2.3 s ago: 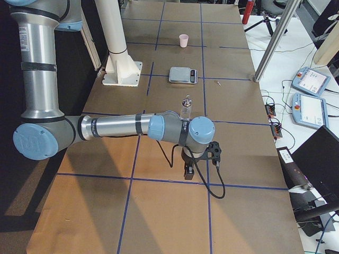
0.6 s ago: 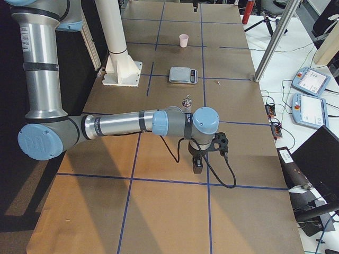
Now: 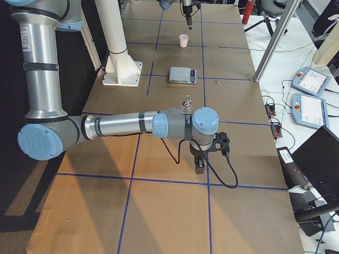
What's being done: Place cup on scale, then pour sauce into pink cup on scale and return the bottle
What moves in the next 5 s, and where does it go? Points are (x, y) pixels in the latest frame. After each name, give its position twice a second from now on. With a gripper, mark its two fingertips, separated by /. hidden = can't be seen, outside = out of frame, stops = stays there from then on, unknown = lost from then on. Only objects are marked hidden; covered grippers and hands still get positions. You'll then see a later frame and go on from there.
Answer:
pink cup: (184, 41) (184, 41) (183, 41) (183, 41) (188, 36) (193, 31) (189, 45) (185, 60) (183, 67) stops
robot's left gripper: (190, 26)/(191, 30) (185, 32)/(187, 37) (183, 35)/(184, 40) (183, 38)/(183, 39) (187, 31)/(187, 32) (193, 27)/(193, 27) (186, 48)/(186, 48) (183, 61)/(183, 61) (181, 65)/(181, 65) (179, 61)/(182, 65) (183, 45)/(187, 50)
robot's right gripper: (196, 151)/(198, 170) (197, 150)/(199, 169) (196, 150)/(199, 169) (197, 150)/(199, 168) (197, 149)/(199, 168) (197, 149)/(199, 167) (197, 149)/(199, 167) (196, 149)/(199, 168) (196, 148)/(199, 167) (198, 145)/(200, 164) (196, 122)/(198, 139)

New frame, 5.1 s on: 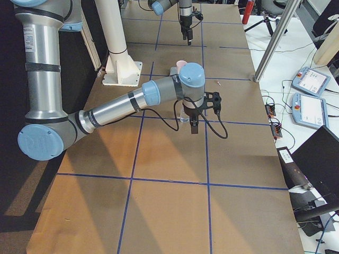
clear glass bottle with metal spout: (186, 110) (186, 110) (186, 110) (186, 110) (186, 110) (186, 110) (186, 110) (186, 110) (189, 106) (195, 98) (200, 78)
robot's left gripper: (186, 41)/(190, 46) (197, 26)/(199, 30) (204, 14)/(204, 20) (205, 9)/(204, 15) (206, 6)/(204, 13) (206, 6)/(204, 13) (206, 6)/(204, 13) (206, 7)/(205, 14) (206, 7)/(205, 14) (205, 5)/(203, 12) outside/(202, 2)
robot's right gripper: (193, 113)/(194, 130) (181, 88)/(180, 102) (174, 90)/(172, 103) (175, 97)/(174, 108) (181, 102)/(181, 113) (184, 105)/(183, 115) (185, 107)/(185, 117) (186, 108)/(186, 118) (189, 109)/(189, 116) (194, 101)/(197, 107) (200, 82)/(204, 85)

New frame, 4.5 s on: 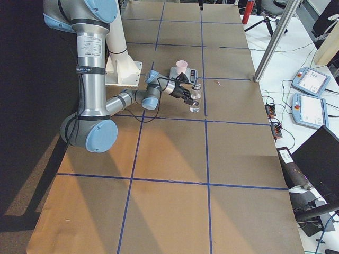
clear glass bottle with metal spout: (195, 97) (201, 76) (197, 70) (192, 67) (192, 71) (193, 67) (193, 65) (193, 64) (192, 69) (190, 69) (188, 68)
robot's left gripper: (205, 5)/(203, 11) outside/(202, 1) outside/(198, 1) outside/(196, 3) outside/(196, 3) outside/(196, 4) outside/(196, 4) outside/(196, 4) stops
robot's right gripper: (195, 99)/(198, 105) (201, 81)/(205, 83) (197, 75)/(201, 72) (193, 74)/(197, 68) (194, 75)/(197, 67) (195, 72)/(197, 63) (196, 66)/(197, 56) (196, 70)/(197, 60) (195, 75)/(196, 67) (193, 75)/(195, 70) (190, 70)/(192, 69)

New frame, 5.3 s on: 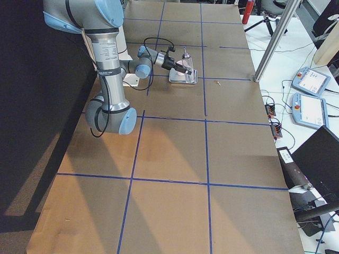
clear glass bottle with metal spout: (188, 67) (194, 85) (193, 93) (192, 100) (190, 107) (189, 109) stops
robot's right gripper: (190, 72)/(192, 74) (196, 86)/(195, 92) (194, 98)/(192, 104) (193, 105)/(190, 111) (192, 110)/(189, 116) (192, 109)/(188, 116) (188, 104)/(183, 113) (172, 100)/(167, 107) (168, 88)/(166, 95) (177, 89)/(180, 99) (190, 113)/(198, 127)

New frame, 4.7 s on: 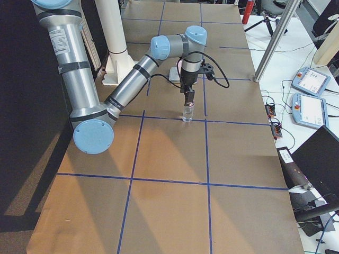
robot's left gripper: outside/(200, 2) outside/(199, 2) outside/(198, 1) outside outside/(189, 0) outside/(188, 1) outside/(189, 2) outside/(189, 2) outside/(191, 2) stops
robot's right gripper: (182, 94)/(187, 106) (195, 127)/(203, 142) (197, 155)/(204, 172) (194, 162)/(199, 180) (193, 160)/(196, 178) (193, 156)/(195, 174) (193, 154)/(195, 172) (195, 157)/(197, 175) (196, 159)/(198, 177) stops

